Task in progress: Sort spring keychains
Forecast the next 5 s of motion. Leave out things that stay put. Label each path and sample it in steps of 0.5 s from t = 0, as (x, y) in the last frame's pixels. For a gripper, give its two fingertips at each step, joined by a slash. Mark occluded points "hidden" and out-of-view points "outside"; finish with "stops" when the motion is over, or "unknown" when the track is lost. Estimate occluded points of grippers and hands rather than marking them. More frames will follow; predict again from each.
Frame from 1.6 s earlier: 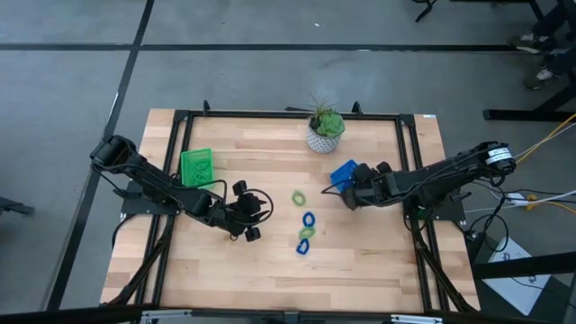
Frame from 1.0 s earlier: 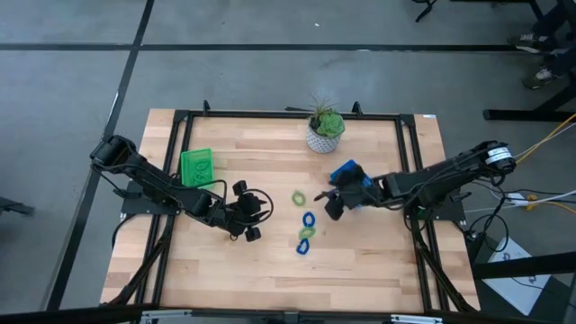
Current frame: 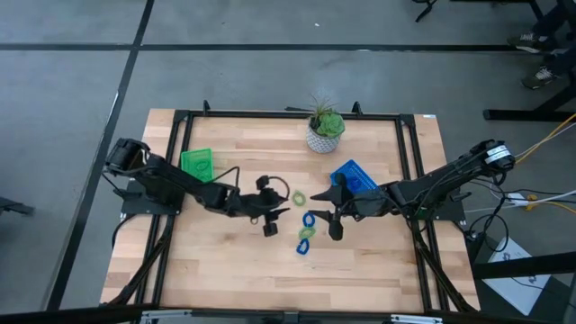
green spring keychain: (299, 198) (299, 198) (299, 198) (299, 198) (299, 198) hidden hidden hidden hidden (280, 229) (262, 229)
robot's left gripper: (288, 201)/(289, 209) (302, 208)/(303, 215) (298, 212)/(297, 219) (297, 216)/(295, 223) (296, 215)/(294, 221) (300, 199)/(300, 206) (298, 204)/(297, 210) (297, 212)/(297, 212) (292, 221)/(292, 221) (284, 230)/(284, 231) (263, 231)/(263, 232)
robot's right gripper: (309, 210)/(311, 197) (309, 211)/(310, 199) (308, 215)/(309, 202) (311, 227)/(310, 213) stops

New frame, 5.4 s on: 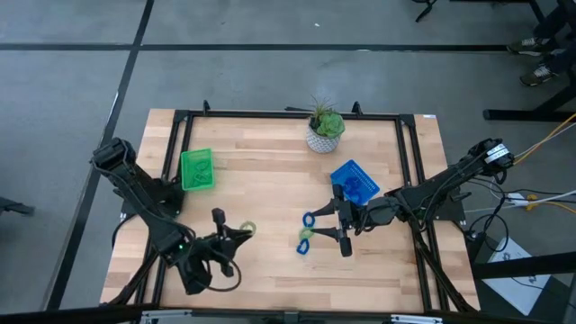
green spring keychain: (248, 229) (239, 208) (227, 189) (218, 178) hidden hidden hidden hidden (201, 176) stops
robot's left gripper: (252, 232)/(252, 234) (247, 208)/(247, 209) (230, 190)/(231, 190) (215, 167)/(216, 168) (199, 160)/(199, 161) (196, 161)/(199, 162) (200, 159)/(209, 162) (240, 166)/(246, 172) (262, 194)/(265, 204) (276, 223)/(275, 234) (275, 230)/(272, 241)

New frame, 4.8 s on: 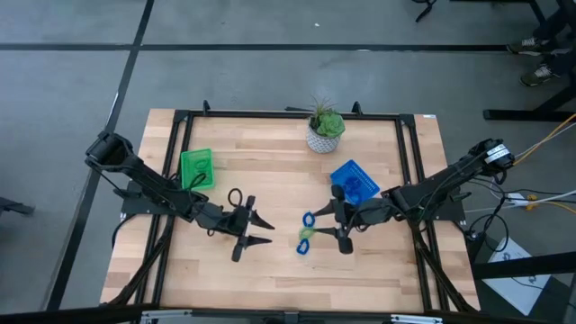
robot's left gripper: (275, 230)/(272, 241) (276, 232)/(274, 243) (285, 230)/(285, 240) stops
robot's right gripper: (313, 230)/(312, 216) (305, 231)/(304, 217) (290, 234)/(290, 220) (300, 223)/(301, 210) (306, 214)/(308, 203) (310, 218)/(312, 208) (312, 211)/(314, 202) (310, 201)/(310, 201) (306, 202)/(306, 201) (310, 206)/(311, 201) (311, 206)/(314, 196)

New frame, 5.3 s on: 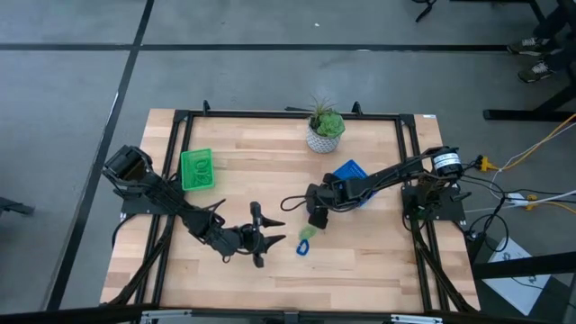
blue spring keychain: hidden hidden (311, 213) (307, 231) (304, 246) hidden hidden hidden hidden hidden hidden
robot's right gripper: (312, 206)/(316, 196) (313, 207)/(313, 205) (311, 207)/(311, 206) (307, 218)/(307, 217) (315, 218)/(315, 217) (326, 190)/(326, 189) (342, 178)/(343, 177) (354, 173)/(355, 172) (355, 171)/(356, 170) (350, 176)/(357, 170) (337, 181)/(346, 172)

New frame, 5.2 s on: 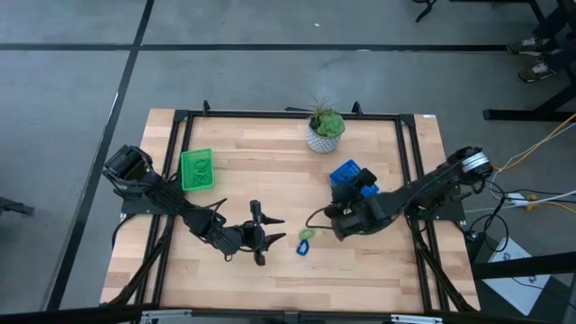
green spring keychain: (307, 233) (307, 233) (307, 233) (307, 233) (306, 233) (306, 228) (306, 223) (306, 218) (286, 206) (266, 193) (243, 179)
blue spring keychain: (302, 247) (302, 247) (302, 247) (302, 246) (302, 246) (304, 241) (305, 236) (306, 231) stops
robot's left gripper: (285, 222)/(286, 233) (288, 220)/(289, 231) (297, 212)/(297, 221) (305, 233)/(304, 242) (305, 231)/(305, 240) (302, 232)/(302, 236) (302, 224)/(303, 226) (306, 222)/(306, 223) (295, 213)/(296, 214) (265, 197)/(265, 198) (247, 183)/(248, 184)
robot's right gripper: (332, 184)/(341, 175) (323, 214)/(323, 201) (324, 210)/(324, 197) (324, 199)/(326, 186) (324, 198)/(326, 186) (324, 198)/(326, 186) (324, 198)/(326, 186) (324, 198)/(326, 186) (324, 198)/(326, 186) (323, 192)/(327, 181) (323, 191)/(327, 179)

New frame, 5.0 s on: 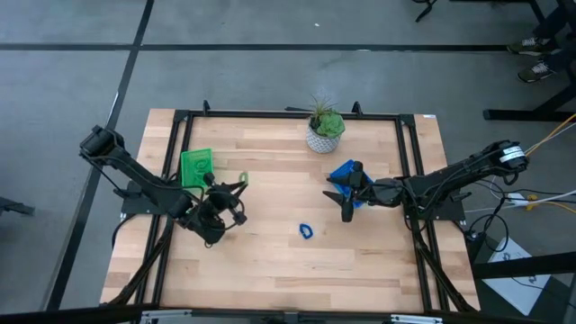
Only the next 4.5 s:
green spring keychain: (243, 179) (239, 175) (227, 166) (224, 163) (223, 164) hidden hidden hidden hidden hidden
robot's left gripper: (247, 183)/(248, 184) (243, 178)/(244, 179) (230, 168)/(231, 169) (229, 167)/(230, 168) (227, 167)/(228, 168) (212, 159)/(213, 159) (203, 168)/(204, 169) (200, 172)/(203, 176) (209, 170)/(215, 176) (232, 172)/(237, 178)

